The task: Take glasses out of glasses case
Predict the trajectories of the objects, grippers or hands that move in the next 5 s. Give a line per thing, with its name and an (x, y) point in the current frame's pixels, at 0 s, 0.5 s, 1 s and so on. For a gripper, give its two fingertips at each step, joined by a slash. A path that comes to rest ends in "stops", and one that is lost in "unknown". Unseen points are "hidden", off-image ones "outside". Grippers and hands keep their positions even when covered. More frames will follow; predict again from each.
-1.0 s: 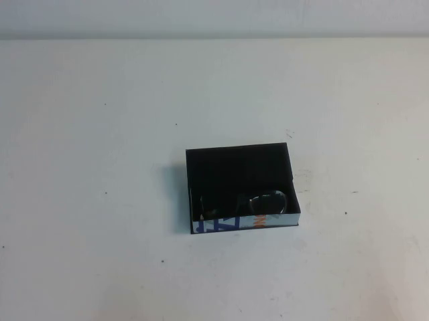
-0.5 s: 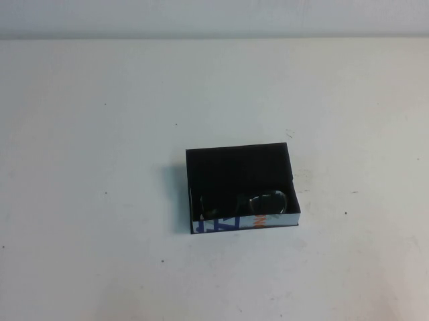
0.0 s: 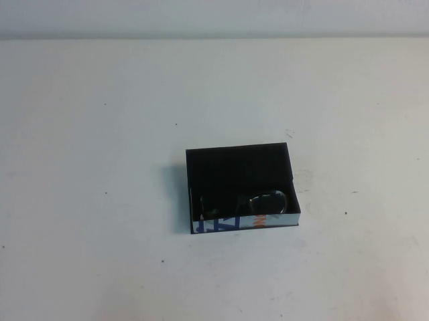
black-framed glasses: (243, 206) (243, 206) (243, 206) (243, 206) (244, 211) (245, 215) (245, 214) (245, 213) (245, 214) (245, 213) (250, 195)
robot's right gripper: outside outside outside (412, 148)/(412, 148) (295, 210)/(295, 189) (240, 201)/(240, 192) (245, 212)/(245, 190) (247, 211)/(247, 191) (249, 217)/(249, 201) (245, 214)/(245, 198) (243, 207)/(243, 203)

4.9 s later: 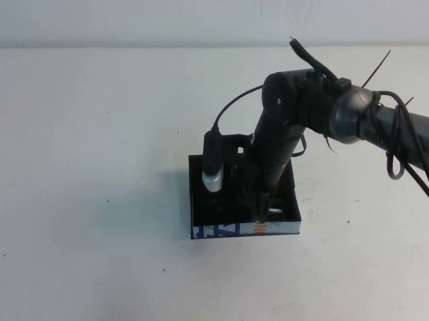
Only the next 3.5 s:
black-framed glasses: (244, 213) (291, 159) (383, 220) (383, 220) (379, 211) stops
robot's right gripper: (244, 213)/(244, 207) (286, 138)/(289, 135) (384, 221)/(388, 221) (370, 219)/(389, 221) outside outside outside outside

